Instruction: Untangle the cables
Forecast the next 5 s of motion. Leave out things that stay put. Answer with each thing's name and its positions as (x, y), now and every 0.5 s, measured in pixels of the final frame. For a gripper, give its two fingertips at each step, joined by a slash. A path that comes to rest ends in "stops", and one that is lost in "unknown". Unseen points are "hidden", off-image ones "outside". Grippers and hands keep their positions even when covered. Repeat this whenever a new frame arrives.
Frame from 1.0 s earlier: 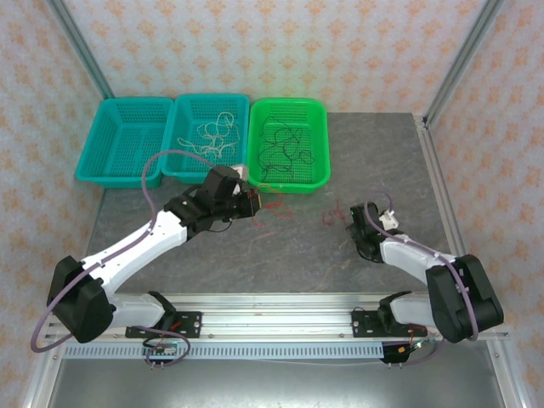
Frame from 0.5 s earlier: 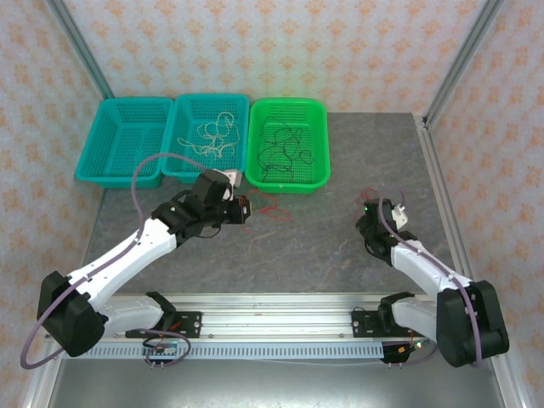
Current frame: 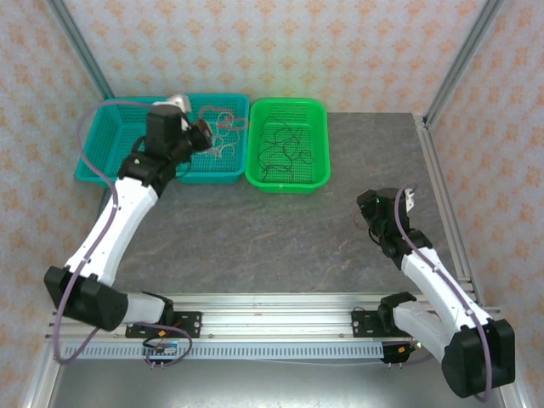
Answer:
thin red cable: (222, 120) (167, 132) (129, 139) (124, 140) (124, 140) (124, 140) (124, 140) (124, 140) (124, 140) (124, 140) hidden
thin red cable: (364, 213) (365, 211) (366, 210) (366, 210) (365, 211) (355, 201) (338, 183) (323, 171) (310, 166) (269, 143) (184, 101)
robot's left gripper: (206, 128)/(206, 128) (122, 110)/(122, 110) (114, 130)/(123, 115) (182, 124)/(193, 113) (262, 185)/(279, 185) (266, 193)/(285, 198) (285, 183)/(303, 194) (314, 177)/(332, 188) (319, 175)/(319, 175) (282, 152)/(282, 152) (162, 89)/(162, 89)
robot's right gripper: (366, 196)/(372, 208) (369, 201)/(375, 213) (371, 203)/(377, 215) (362, 191)/(375, 204) (363, 182)/(376, 197) (369, 187)/(369, 187) (344, 155)/(344, 155) (322, 148)/(322, 148) (326, 145)/(326, 145) (327, 153)/(331, 163) (313, 149)/(318, 158)

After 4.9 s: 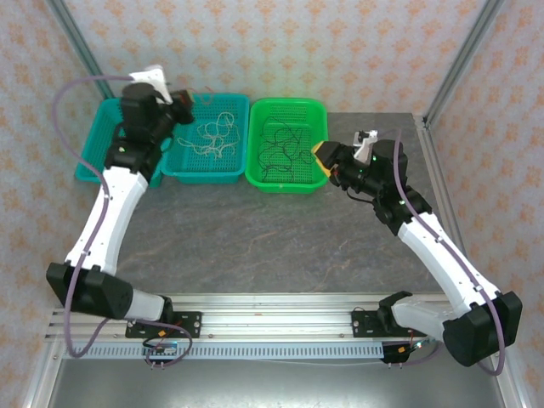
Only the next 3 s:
thin red cable: (196, 97) (136, 119) (130, 160) stops
robot's left gripper: (186, 94)/(186, 94) (126, 112)/(126, 112) (123, 132)/(135, 118) (192, 155)/(212, 148) (181, 198)/(213, 197) (154, 199)/(188, 193) (153, 198)/(184, 193)
robot's right gripper: (314, 149)/(318, 158) (314, 152)/(319, 162) (317, 155)/(323, 164) (325, 159)/(336, 168) (373, 188)/(396, 202) (376, 184)/(405, 195) (375, 188)/(403, 198)

